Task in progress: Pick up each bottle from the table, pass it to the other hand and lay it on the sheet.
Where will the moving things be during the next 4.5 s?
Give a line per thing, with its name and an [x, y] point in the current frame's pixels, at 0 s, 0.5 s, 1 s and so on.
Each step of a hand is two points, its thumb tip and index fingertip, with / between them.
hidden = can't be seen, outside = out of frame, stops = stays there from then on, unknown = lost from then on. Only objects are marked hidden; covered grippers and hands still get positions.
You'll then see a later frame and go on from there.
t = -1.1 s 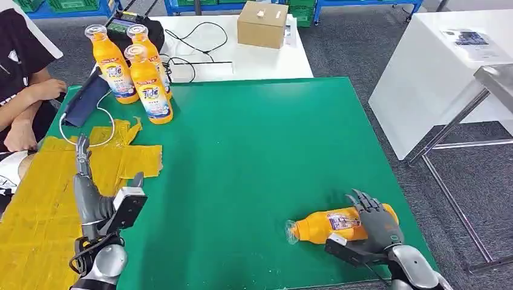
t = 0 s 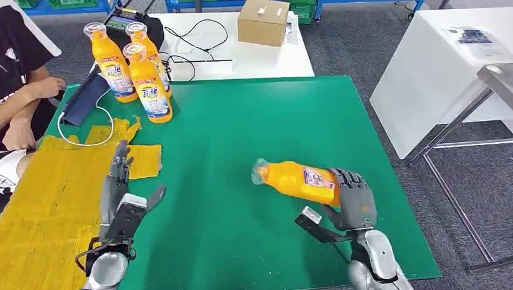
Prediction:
orange detergent bottle: [304, 182] [304, 147] [305, 147] [227, 164] [188, 171] [181, 173] [176, 170] [145, 168] [109, 165] [87, 163]
left robot hand: [163, 187]/[123, 142] [200, 209]/[181, 149] [200, 209]/[182, 148] [211, 209]/[192, 148] [208, 204]/[184, 136] [207, 201]/[172, 152] [205, 193]/[161, 155] [170, 186]/[134, 152] [128, 180]/[102, 147] [103, 176]/[83, 144]
right robot hand: [322, 204]/[329, 169] [294, 170]/[323, 142] [293, 169]/[324, 141] [221, 195]/[248, 164] [195, 203]/[207, 167] [191, 205]/[202, 168] [190, 218]/[206, 160] [213, 205]/[236, 144] [243, 187]/[273, 126] [261, 175]/[295, 115]

